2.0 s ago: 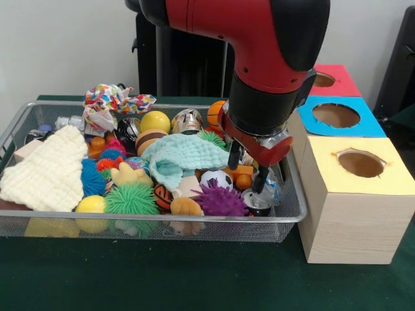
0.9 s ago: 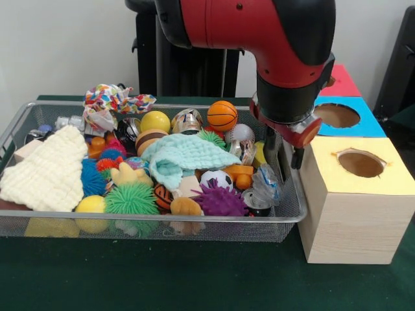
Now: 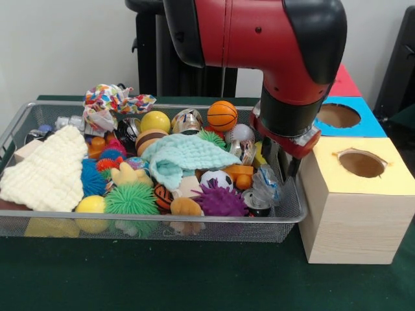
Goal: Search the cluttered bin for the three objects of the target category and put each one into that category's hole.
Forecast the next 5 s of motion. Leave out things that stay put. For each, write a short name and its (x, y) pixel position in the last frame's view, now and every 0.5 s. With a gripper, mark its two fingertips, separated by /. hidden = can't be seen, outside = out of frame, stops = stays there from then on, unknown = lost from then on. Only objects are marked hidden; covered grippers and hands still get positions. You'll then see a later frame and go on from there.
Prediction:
crushed clear plastic bottle: (267, 185) (262, 188) (251, 189) (241, 190) (236, 191) (245, 189) (264, 196) stops
crushed black soda can: (257, 203) (256, 205) (257, 208) (263, 210) (263, 214) stops
gripper: (284, 171)/(265, 158) (268, 180)/(249, 167) (249, 184)/(232, 170) (243, 195)/(232, 187) (237, 201)/(237, 201) (243, 194)/(243, 194) (257, 166)/(257, 166) (261, 157)/(261, 157) (270, 170)/(249, 156) (263, 189)/(241, 176) (238, 201)/(217, 187)

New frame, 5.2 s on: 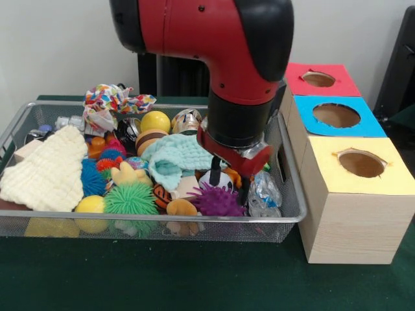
gripper: (233, 199)/(214, 185) (222, 194)/(204, 180) (245, 191)/(226, 178) (257, 185)/(237, 172) (234, 185)/(215, 171) (213, 186)/(194, 171) (220, 181)/(200, 166) (260, 176)/(237, 161) (282, 181)/(258, 167) (275, 193)/(254, 180) (276, 190)/(255, 176)

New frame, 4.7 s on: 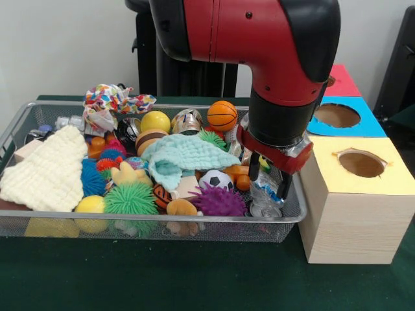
crushed clear plastic bottle: (267, 194) (266, 192) (263, 194) (262, 196) (263, 200) (261, 201) (265, 196) (243, 181) (246, 178) stops
crushed black soda can: (265, 214) (263, 214) (259, 215) (258, 216) (255, 219) (255, 219) (260, 212) (262, 207) stops
gripper: (274, 193)/(253, 180) (278, 189)/(257, 176) (276, 189)/(255, 176) (276, 186)/(256, 174) (268, 184)/(263, 181) (263, 184)/(263, 184) (257, 181)/(257, 181) (246, 157)/(246, 157) (249, 134)/(249, 134) (258, 129)/(258, 129) (268, 150)/(246, 135)

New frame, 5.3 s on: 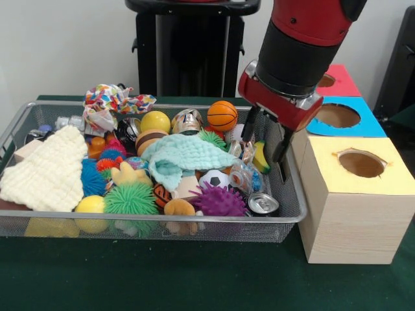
crushed clear plastic bottle: (246, 178) (246, 178) (246, 178) (246, 178) (246, 178) (247, 178) (250, 178) (251, 181) (252, 186) (254, 189) (255, 189)
crushed black soda can: (263, 207) (263, 207) (263, 207) (263, 207) (263, 207) (263, 207) (265, 209) (266, 211) (267, 215) stops
gripper: (268, 156)/(245, 141) (262, 141)/(241, 124) (248, 129)/(234, 111) (216, 149)/(207, 131) (203, 163)/(197, 146) (232, 164)/(226, 147) (246, 165)/(239, 148) (246, 167)/(240, 150) (243, 180)/(237, 164) (234, 189)/(230, 178) (230, 185)/(230, 185)

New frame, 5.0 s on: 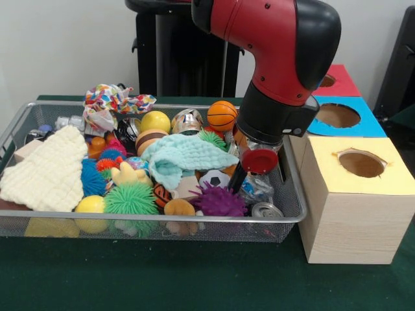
gripper: (230, 185)/(230, 185) (231, 187)/(230, 185) (234, 195)/(230, 179) (237, 195)/(232, 178) (250, 191)/(245, 174) (259, 192)/(254, 174) (255, 189)/(251, 171) (249, 181)/(246, 163) (248, 183)/(245, 165) (246, 184)/(243, 166) (251, 192)/(246, 173)

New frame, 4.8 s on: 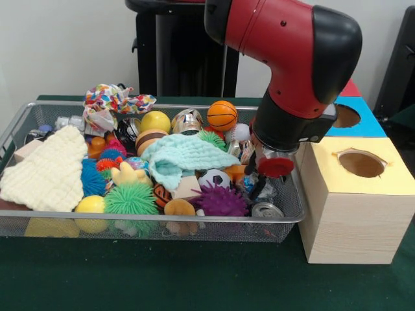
crushed clear plastic bottle: (257, 188) (255, 187) (253, 185) (251, 183) (249, 183) (252, 180) (258, 175) (258, 177) (258, 180) (259, 177) (260, 175)
crushed silver can: (241, 152) (241, 152) (239, 150) (235, 146) (235, 146) (234, 145) stops
gripper: (250, 191)/(246, 172) (261, 200)/(255, 181) (263, 190)/(258, 171) (260, 192)/(255, 172) (257, 193)/(253, 173) (259, 171)/(255, 150) (268, 137)/(267, 115) (253, 172)/(249, 152) (243, 199)/(238, 179) (246, 180)/(242, 159) (250, 168)/(247, 148)

